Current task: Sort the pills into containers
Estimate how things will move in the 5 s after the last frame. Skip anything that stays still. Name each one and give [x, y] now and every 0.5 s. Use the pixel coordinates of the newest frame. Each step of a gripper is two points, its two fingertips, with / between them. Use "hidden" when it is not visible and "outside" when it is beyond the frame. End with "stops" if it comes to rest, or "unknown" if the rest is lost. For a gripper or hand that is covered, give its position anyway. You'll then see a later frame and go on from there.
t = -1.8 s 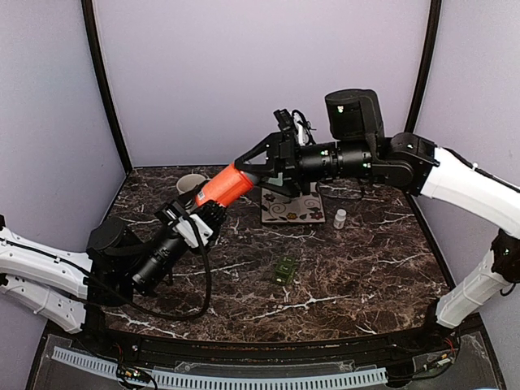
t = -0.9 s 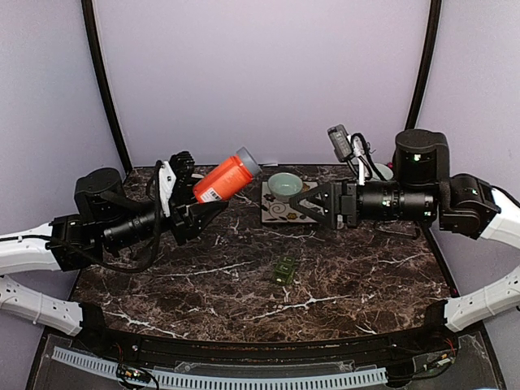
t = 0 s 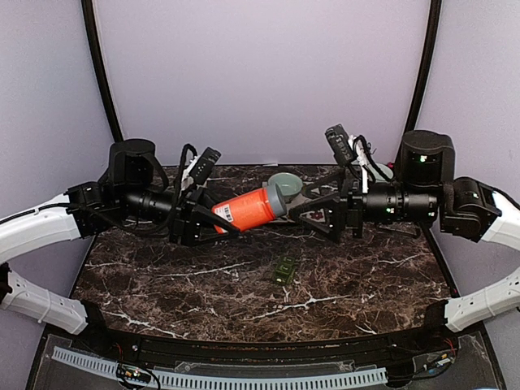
orange pill bottle with grey cap: [249, 209] [251, 214] [252, 219] [252, 219] [247, 213] [238, 206] [236, 205] [240, 196] [237, 184] [237, 198] [244, 209]
robot's left gripper: [240, 219]/[237, 232] [244, 225]/[237, 236] [245, 231]/[236, 240] [246, 231]/[237, 240] [242, 226]/[235, 237] [229, 210]/[228, 228] [227, 204]/[234, 228] [226, 188]/[238, 211] [216, 174]/[233, 192] [220, 175]/[245, 204] [207, 172]/[238, 207]
robot's right gripper: [290, 214]/[301, 192] [281, 221]/[290, 197] [275, 223]/[283, 200] [271, 223]/[276, 208] [266, 216]/[272, 208] [249, 198]/[258, 199] [242, 197]/[256, 202] [243, 191]/[258, 198] [240, 172]/[254, 181] [236, 177]/[249, 187] [242, 197]/[257, 205]

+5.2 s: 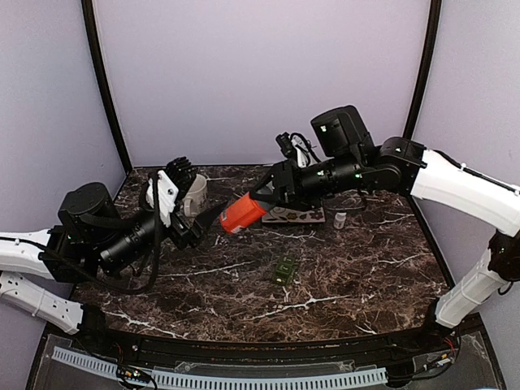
orange pill bottle with grey cap: [247, 210] [328, 214] [362, 225] [363, 222] [359, 215] [360, 215] [360, 216] [361, 216] [361, 216] [361, 216] hidden
robot's left gripper: [197, 169]/[227, 201] [204, 194]/[226, 220] [219, 219]/[237, 241] [226, 230]/[242, 249] [228, 231]/[245, 249] [229, 232]/[245, 250] [231, 234]/[246, 252] [231, 234]/[246, 252] [231, 233]/[246, 251] [234, 239]/[248, 256] [241, 251]/[255, 262]
robot's right gripper: [252, 194]/[267, 201] [327, 201]/[344, 202] [358, 213]/[375, 212] [356, 217]/[372, 216] [354, 206]/[370, 206] [354, 204]/[370, 203] [355, 207]/[371, 207] [355, 207]/[372, 207] [353, 204]/[373, 204] [350, 179]/[373, 179] [327, 237]/[347, 237]

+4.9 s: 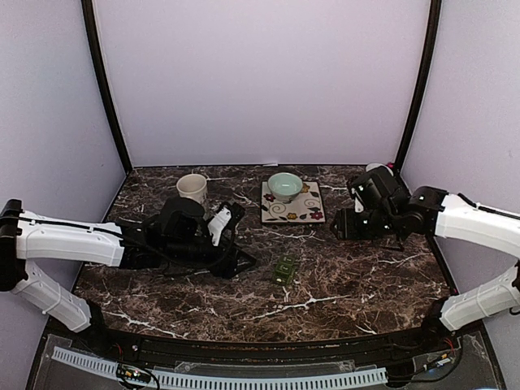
robot's left gripper: [240, 250]/[254, 261] [242, 257]/[256, 263] [254, 254]/[265, 257] [258, 256]/[267, 258] [260, 258]/[268, 260] [261, 259]/[268, 261] [261, 261]/[269, 263] [262, 263]/[269, 264] [264, 265]/[269, 267] [266, 270]/[271, 271] [267, 277]/[271, 278]
robot's right gripper: [331, 227]/[351, 227] [306, 262]/[324, 264] [297, 267]/[311, 269] [297, 272]/[309, 274] [296, 278]/[307, 280] [290, 277]/[301, 279] [286, 276]/[296, 279] [281, 278]/[292, 280] [278, 277]/[288, 279] [276, 275]/[287, 278] [279, 279]/[289, 282]

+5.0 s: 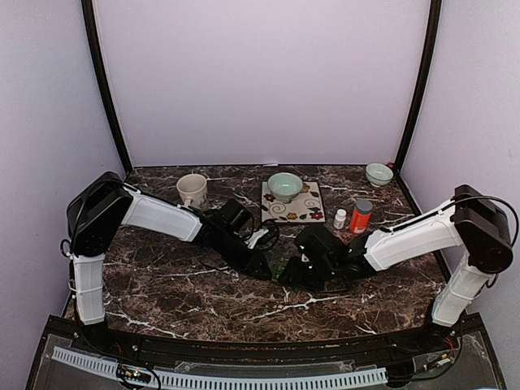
green pill organizer: [282, 271] [281, 270] [281, 270] [280, 267] [277, 266] [273, 265] [269, 263] [268, 262] [271, 262] [273, 260] [274, 257]
robot's left gripper: [267, 277]/[271, 278] [268, 280]/[271, 281] [268, 280]/[271, 281] [268, 280]/[271, 281] [267, 281]/[270, 281] [265, 280]/[268, 281] [260, 278]/[264, 279] [255, 274]/[258, 274] [255, 262]/[259, 263] [253, 267]/[261, 269] [252, 267]/[261, 268]
robot's right gripper: [279, 279]/[289, 282] [279, 277]/[289, 281] [276, 278]/[288, 283] [277, 277]/[288, 282] [276, 276]/[287, 280] [275, 275]/[285, 279] [273, 276]/[282, 279] [270, 275]/[278, 279] [269, 276]/[276, 279] [269, 280]/[277, 283] [277, 280]/[289, 285]

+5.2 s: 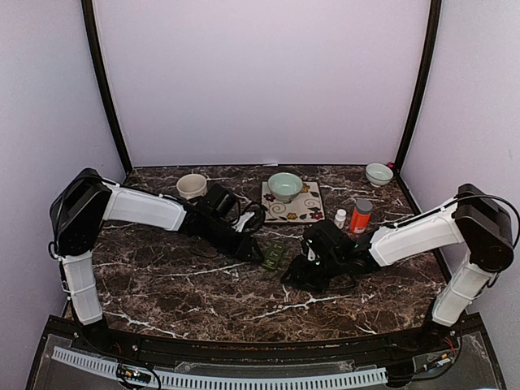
robot's right gripper: [283, 280]/[296, 285] [287, 267]/[300, 272] [281, 259]/[295, 265] [280, 257]/[293, 263] [278, 254]/[292, 260] [277, 254]/[291, 258] [275, 253]/[289, 257] stops

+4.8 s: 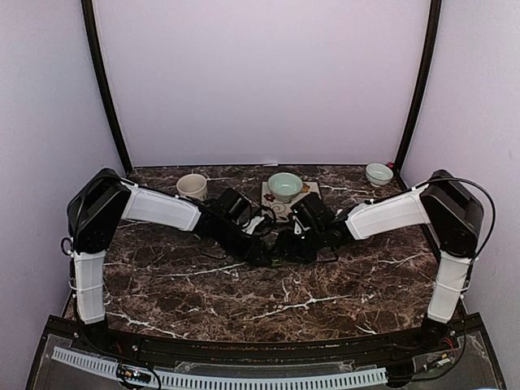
green pill organizer: [276, 254] [274, 255] [272, 255] [271, 255] [271, 255] [274, 256] [278, 257] [292, 260] stops
robot's left gripper: [260, 262]/[270, 264] [249, 261]/[260, 263] [246, 260]/[255, 261] [255, 257]/[261, 258] [257, 258]/[262, 258] [264, 265]/[268, 265] [263, 268]/[267, 269] [254, 274]/[259, 275] [232, 268]/[239, 269] [232, 264]/[240, 266] [241, 251]/[249, 252]
robot's right gripper: [272, 253]/[288, 258] [269, 255]/[286, 260] [264, 258]/[281, 263] [263, 260]/[278, 265] [266, 261]/[277, 265] [264, 262]/[280, 268] [269, 268]/[283, 270] [285, 270]/[299, 266] [295, 271]/[308, 261] [285, 266]/[299, 250] [294, 238]/[308, 228]

